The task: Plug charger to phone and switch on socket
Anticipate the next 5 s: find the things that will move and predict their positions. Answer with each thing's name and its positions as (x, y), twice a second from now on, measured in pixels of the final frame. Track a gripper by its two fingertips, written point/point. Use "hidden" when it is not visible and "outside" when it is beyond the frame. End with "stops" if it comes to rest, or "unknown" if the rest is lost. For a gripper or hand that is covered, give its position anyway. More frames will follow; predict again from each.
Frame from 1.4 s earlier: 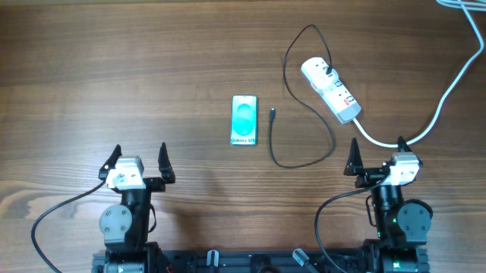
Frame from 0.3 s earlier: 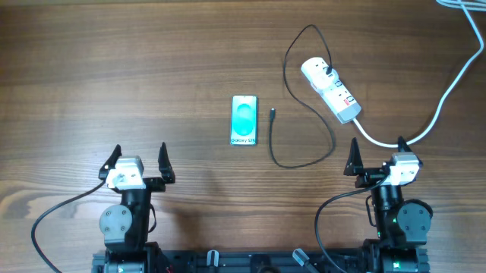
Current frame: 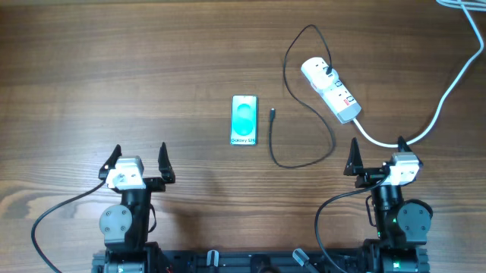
robot's left gripper: (121, 146)/(162, 144) (127, 143)/(169, 144) (161, 143)/(200, 179) (175, 108)/(201, 117) (208, 136)/(237, 132) (212, 113)/(252, 105) (227, 107)/(267, 104) (226, 107)/(263, 105) (229, 109)/(264, 108) (228, 112)/(263, 112) (228, 120)/(262, 120)

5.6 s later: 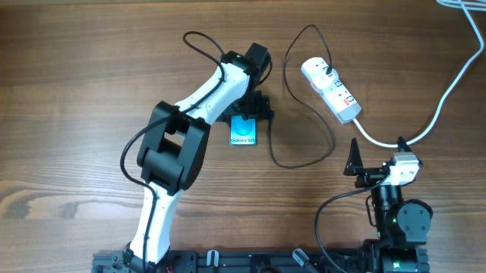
blue-screen smartphone: (244, 120) (244, 120) (244, 120) (244, 120) (244, 120) (244, 119) (243, 111) (245, 96) (248, 80) (251, 64) (251, 64)
robot's left gripper: (228, 120)/(262, 119) (230, 121)/(263, 121) (229, 122)/(262, 122) (233, 123)/(258, 123) (234, 123)/(257, 123) (234, 121)/(256, 121) (233, 115)/(256, 110) (247, 88)/(256, 67) (251, 76)/(253, 51) stops
robot's right gripper: (355, 139)/(398, 138) (355, 139)/(398, 138) (355, 139)/(398, 138) (355, 139)/(398, 138) (355, 139)/(398, 138) (355, 139)/(398, 138) (355, 139)/(398, 138) (355, 139)/(398, 138) (342, 142)/(370, 136) (340, 138)/(368, 130) (263, 131)/(298, 111)

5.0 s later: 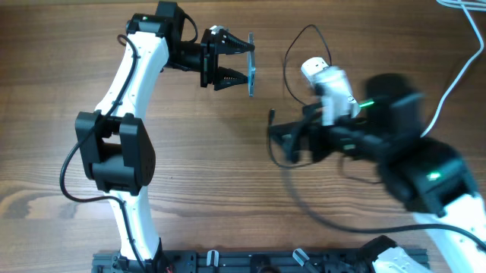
robot's right gripper: (263, 131)/(298, 111) (235, 83)/(272, 78) (243, 79)/(260, 78) (242, 73)/(257, 72) (244, 73)/(255, 72) (246, 73)/(253, 72) (249, 71)/(252, 71) (249, 70)/(250, 70) (259, 73)/(260, 74) (259, 76)/(259, 77) (255, 75)/(255, 76)

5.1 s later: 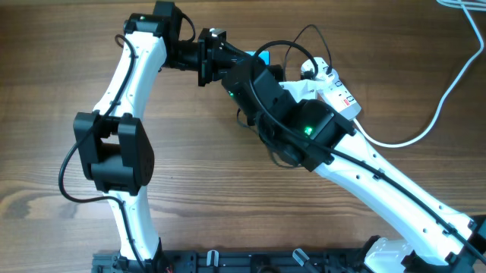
blue-screen smartphone: (256, 71) (247, 71) (227, 73) (180, 88) (150, 101) (150, 103) (156, 102) stops
robot's left gripper: (249, 66)/(250, 57) (249, 62)/(249, 61) (228, 65)/(228, 65) (178, 82)/(178, 82) (140, 95)/(141, 94) (151, 98)/(152, 97) stops
robot's right gripper: (255, 75)/(255, 76) (248, 71)/(249, 86) (257, 52)/(290, 81) (271, 95)/(312, 102) (257, 118)/(293, 121) (256, 119)/(291, 122) (258, 119)/(289, 122) (260, 121)/(283, 124) (258, 115)/(279, 119) (260, 119)/(280, 123) (264, 119)/(275, 122)

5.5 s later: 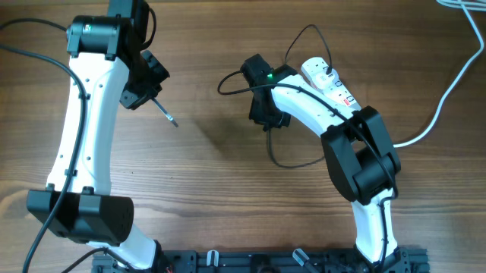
blue-screen smartphone: (156, 102) (156, 102) (156, 102) (161, 95) (189, 63) (230, 30) (240, 31) (241, 34) stops
black charging cable: (303, 105) (303, 105) (302, 105) (302, 105) (299, 105) (294, 103) (288, 99) (284, 97) stops
robot's left gripper: (150, 96)/(150, 96) (150, 96)/(150, 96) (150, 96)/(150, 96) (150, 96)/(150, 96) (189, 64)/(190, 64) (229, 20)/(229, 19) (235, 23)/(235, 23) (235, 26)/(235, 26) stops
robot's right gripper: (266, 121)/(273, 122) (268, 121)/(272, 122) (269, 121)/(271, 121) (269, 121)/(270, 121) (258, 114)/(259, 114) (262, 115)/(262, 115) (255, 109)/(256, 108) (250, 99)/(250, 98) (243, 103)/(243, 103) (245, 100)/(246, 100) (245, 98)/(246, 98)

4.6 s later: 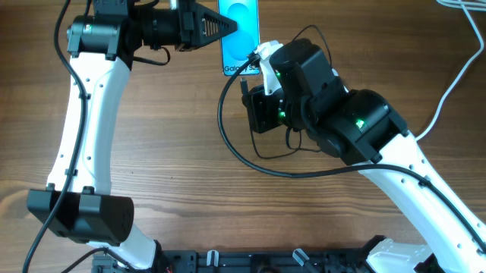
blue-screen smartphone: (239, 36) (238, 36) (238, 37) (236, 37) (233, 40) (229, 44) (236, 87) (241, 104) (240, 107) (240, 108) (241, 111)
black charging cable: (283, 96) (283, 96) (283, 96) (282, 96) (280, 98) (278, 99) (274, 115) (276, 120) stops
robot's left gripper: (234, 27)/(234, 27) (234, 28)/(234, 28) (234, 28)/(234, 28) (232, 30)/(232, 29) (229, 31)/(230, 31) (225, 42)/(225, 42) (241, 91)/(242, 91) (240, 103)/(241, 103) (239, 101)/(240, 101) (237, 105)/(240, 104) (226, 110)/(239, 108)
robot's right gripper: (246, 100)/(246, 99) (245, 98)/(245, 98) (244, 97)/(244, 96) (242, 96)/(243, 96) (235, 86)/(241, 84) (232, 86)/(264, 80) (273, 76)/(316, 84) (271, 82)/(313, 90) (270, 81)/(313, 89) (272, 81)/(314, 89) (277, 82)/(319, 89)

